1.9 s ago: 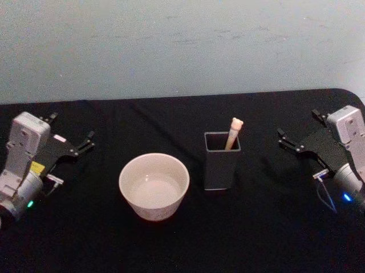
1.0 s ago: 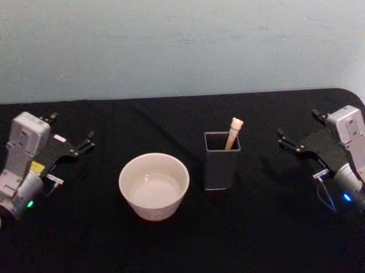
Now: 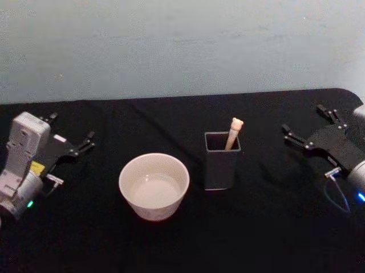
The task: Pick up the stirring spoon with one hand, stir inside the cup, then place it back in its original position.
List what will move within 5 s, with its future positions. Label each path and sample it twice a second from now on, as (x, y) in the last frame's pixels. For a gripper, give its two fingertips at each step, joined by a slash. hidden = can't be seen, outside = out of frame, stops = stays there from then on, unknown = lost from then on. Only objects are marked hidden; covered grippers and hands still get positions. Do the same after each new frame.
robot's right gripper: (286, 128)/(319, 110) (267, 139)/(297, 116) (247, 140)/(275, 117) (235, 135)/(261, 115) (230, 135)/(256, 116) (228, 134)/(254, 117) (228, 135)/(254, 117) (232, 131)/(249, 119) (239, 127)/(245, 123) (239, 128)/(245, 123) (235, 126)/(240, 122)

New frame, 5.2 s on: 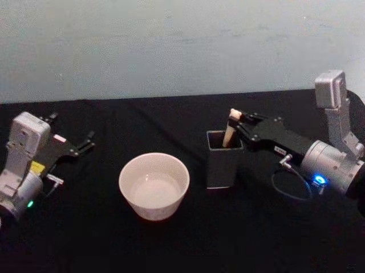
metal spoon with cream bear handle: (226, 143) (234, 117) (235, 86) (199, 96) (173, 127) (163, 148) (152, 170) (145, 169) (151, 157) (164, 157) (162, 165)
robot's right gripper: (233, 120)/(239, 116) (246, 92)/(252, 88) (252, 57)/(259, 54) (213, 67)/(219, 63) (180, 102)/(186, 95) (168, 136)/(173, 129) (154, 157)/(158, 149) (140, 150)/(145, 143) (148, 132)/(154, 126) (164, 134)/(169, 127) (171, 150)/(176, 142)

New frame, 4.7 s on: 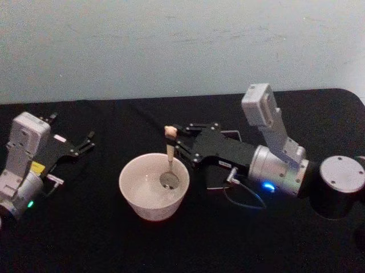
metal spoon with cream bear handle: (170, 159) (156, 169) (145, 172) (149, 150) (164, 156) (158, 171) (155, 172) (162, 165) (168, 157) (165, 161) (168, 143)
robot's right gripper: (171, 138)/(176, 131) (164, 157)/(168, 149) (141, 153)/(146, 145) (147, 126)/(153, 120) (165, 133)/(170, 126) (158, 154)/(163, 146) (141, 149)/(146, 141) (152, 125)/(158, 119) (167, 131)/(172, 124) (164, 139)/(169, 132) (170, 117)/(176, 111)

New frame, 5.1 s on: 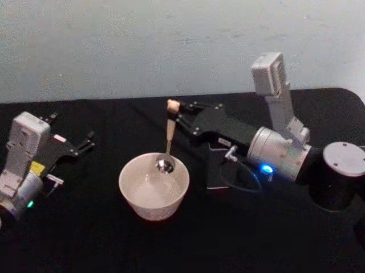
metal spoon with cream bear handle: (169, 138) (198, 93) (231, 91) (235, 109) (232, 127) (229, 141) (229, 147) stops
robot's right gripper: (173, 109)/(179, 104) (213, 62)/(219, 58) (249, 63)/(255, 59) (245, 82)/(251, 78) (237, 101)/(243, 97) (235, 120)/(241, 116) (235, 127)/(241, 124) (235, 128)/(241, 124) (234, 128)/(241, 123) (227, 131)/(246, 119) (224, 133)/(250, 118)

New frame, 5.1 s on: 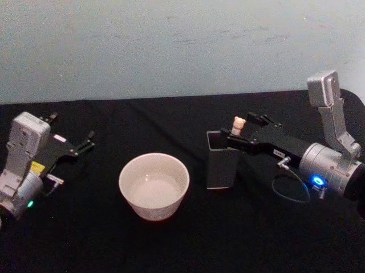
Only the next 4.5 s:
robot's right gripper: (224, 133)/(250, 117) (251, 85)/(286, 76) (272, 123)/(308, 114) (272, 136)/(308, 127) stops

